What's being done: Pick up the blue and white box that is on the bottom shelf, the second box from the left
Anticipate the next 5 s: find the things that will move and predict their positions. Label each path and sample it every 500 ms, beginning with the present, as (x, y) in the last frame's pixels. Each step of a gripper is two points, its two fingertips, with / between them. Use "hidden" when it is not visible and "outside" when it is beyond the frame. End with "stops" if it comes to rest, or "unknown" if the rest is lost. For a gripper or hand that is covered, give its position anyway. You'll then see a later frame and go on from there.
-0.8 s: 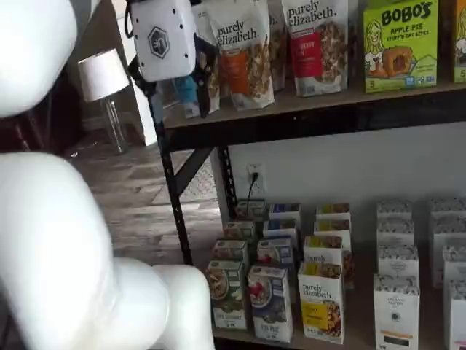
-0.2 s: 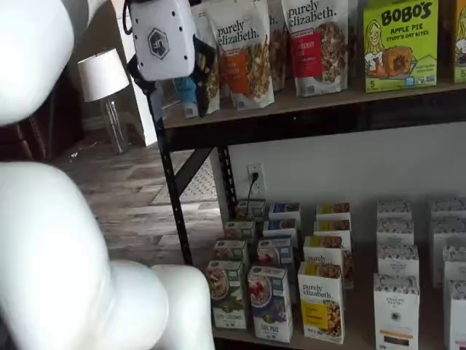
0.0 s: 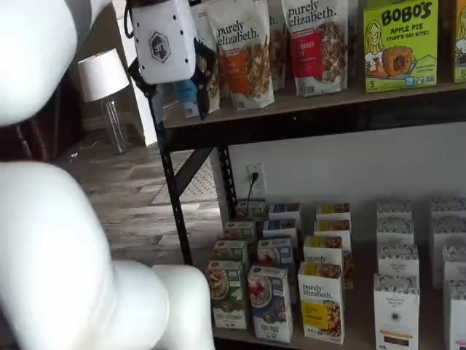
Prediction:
gripper: (160, 116)/(202, 112) (168, 132)/(208, 128) (180, 152)/(218, 149) (184, 165)/(220, 163) (186, 180)/(221, 178) (191, 192)/(225, 191) (197, 203)/(230, 201) (206, 210)/(238, 208) (209, 217)/(241, 215) (217, 227)/(248, 225) (223, 237)/(253, 236)

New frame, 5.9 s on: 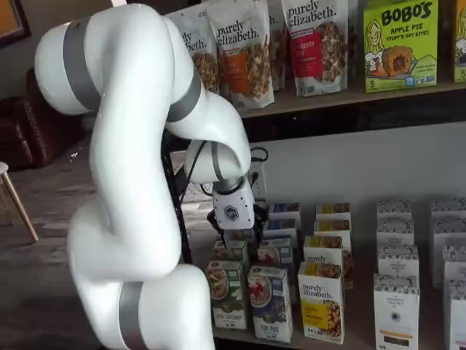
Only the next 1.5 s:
gripper: (230, 242)/(259, 241) (229, 243)/(258, 242) (231, 249)/(259, 249) (235, 254)/(262, 254)

